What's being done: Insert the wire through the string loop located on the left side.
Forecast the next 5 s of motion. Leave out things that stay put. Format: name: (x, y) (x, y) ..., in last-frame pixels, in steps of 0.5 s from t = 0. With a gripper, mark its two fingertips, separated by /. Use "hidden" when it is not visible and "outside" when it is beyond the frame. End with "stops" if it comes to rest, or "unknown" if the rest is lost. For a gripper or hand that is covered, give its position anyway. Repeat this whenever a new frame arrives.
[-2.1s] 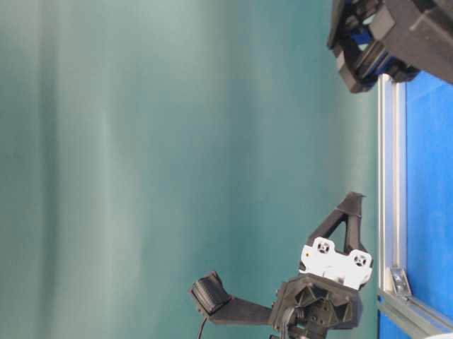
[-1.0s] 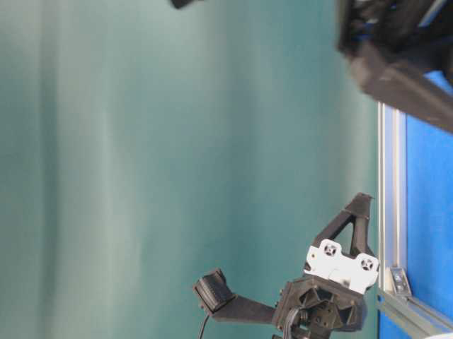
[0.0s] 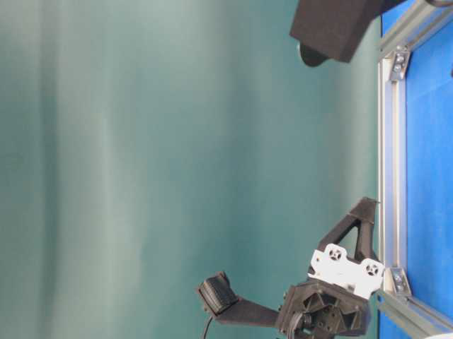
black USB wire: hidden hidden hidden hidden hidden hidden hidden (442, 222) (443, 241) (446, 270) (450, 293)
right gripper: outside outside outside outside outside outside outside (444, 177)/(437, 178) (446, 194)/(438, 196) (449, 223)/(443, 224) (452, 247)/(450, 249)

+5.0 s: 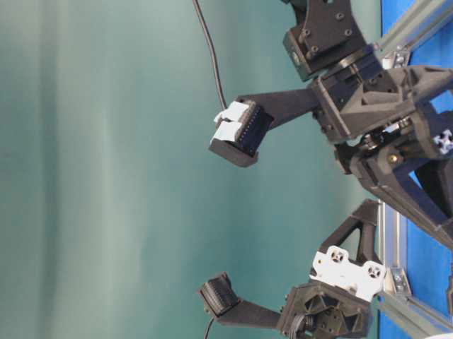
black USB wire: (450, 293) (450, 293) (450, 296) (450, 299) (450, 310) (451, 331) hidden hidden hidden hidden hidden
left gripper: (378, 203)/(370, 200) (378, 203)/(370, 200) (378, 203)/(370, 200) (378, 203)/(370, 200) (378, 203)/(370, 200) (378, 204)/(370, 201) (378, 227)/(371, 224) (377, 299)/(370, 297) outside outside outside
right gripper: (452, 247)/(450, 249) (452, 247)/(450, 249) (452, 251)/(449, 253) (452, 255)/(449, 256) (452, 279)/(448, 280) (452, 321)/(449, 324) stops

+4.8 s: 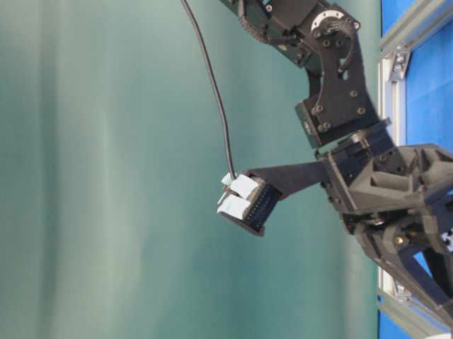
right gripper: (452, 325)/(450, 327) (452, 323)/(451, 325) (452, 323)/(451, 325) (452, 323)/(451, 325) (452, 323)/(451, 325) (452, 323)/(451, 325) (452, 322)/(450, 322) (452, 319)/(450, 316) (452, 315)/(451, 310) (452, 311)/(451, 303) (452, 311)/(451, 303)

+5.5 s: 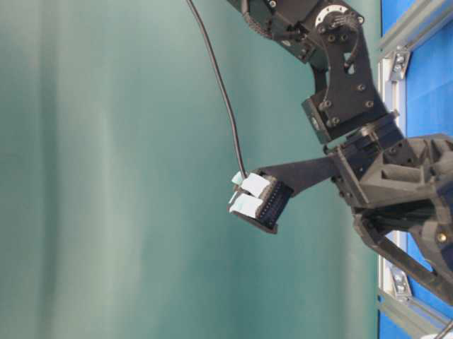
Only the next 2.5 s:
right gripper: (452, 311)/(451, 303) (452, 311)/(449, 302) (452, 311)/(447, 302) (438, 317)/(417, 302) (350, 293)/(321, 277) (314, 265)/(288, 254)

